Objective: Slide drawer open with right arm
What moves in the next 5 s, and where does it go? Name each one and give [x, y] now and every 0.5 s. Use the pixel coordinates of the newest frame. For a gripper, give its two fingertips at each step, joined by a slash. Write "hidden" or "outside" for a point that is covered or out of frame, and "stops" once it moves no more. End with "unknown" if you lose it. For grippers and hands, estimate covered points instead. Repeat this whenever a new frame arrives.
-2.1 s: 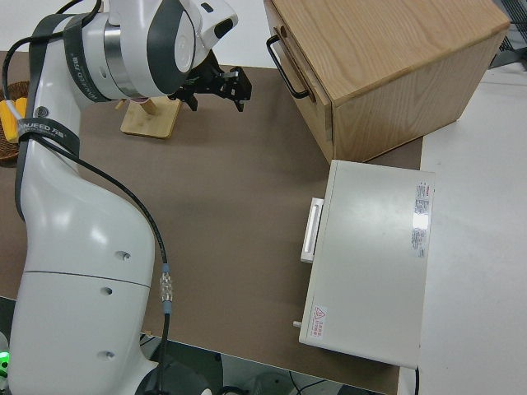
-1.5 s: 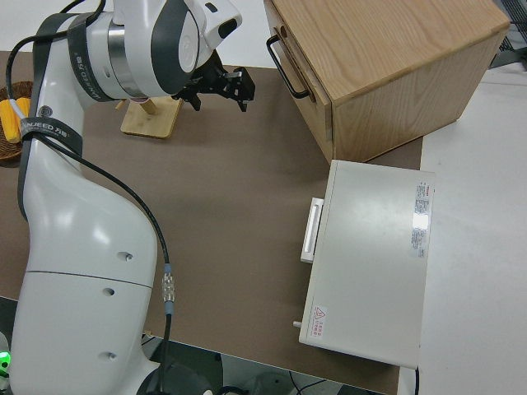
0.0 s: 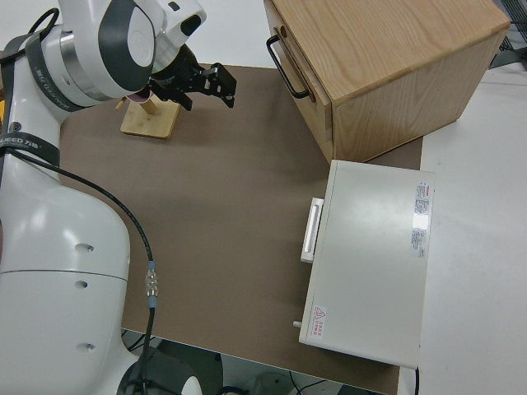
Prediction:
robot's right gripper: [233, 104]/[193, 107] [206, 101]/[174, 108] [198, 100]/[176, 113] [204, 90]/[193, 112] [207, 78]/[207, 105] [216, 74]/[222, 103] [241, 62]/[251, 93] [260, 49]/[270, 81] [275, 50]/[283, 80] [284, 55]/[288, 78] [292, 63]/[293, 68]

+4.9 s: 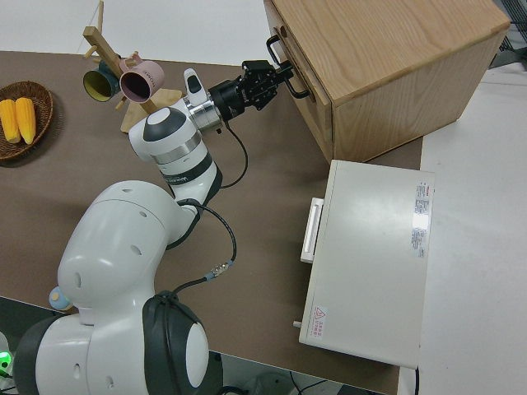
wooden drawer with black handle: [350, 48] [335, 55] [320, 61] [301, 70] [275, 81] [264, 87] [253, 93] [249, 95] stops
small green carton: hidden hidden hidden [279, 95] [251, 108] [240, 114] [229, 120] [225, 122] stops
robot's right gripper: [292, 62]/[293, 69] [290, 63]/[291, 68] [268, 73]/[269, 78] [237, 89]/[238, 93] [208, 103]/[210, 107] [189, 113]/[192, 117] [186, 116]/[189, 120] [182, 118]/[185, 122] [175, 113]/[186, 133] [165, 108]/[178, 129] [139, 110]/[150, 132]

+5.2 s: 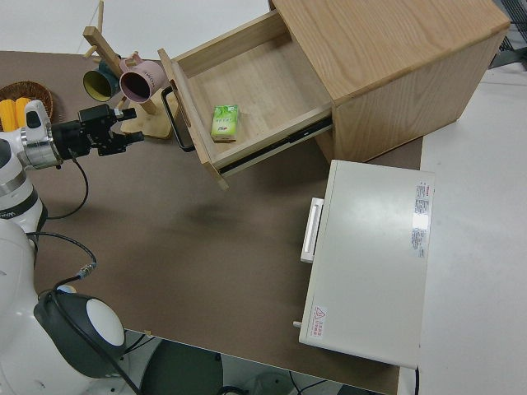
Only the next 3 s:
robot's right gripper: [136, 114]/[143, 135] [131, 112]/[123, 130] [162, 117]/[132, 124] [232, 113]/[188, 110] [259, 114]/[213, 115] [268, 115]/[223, 116] [263, 115]/[219, 115]

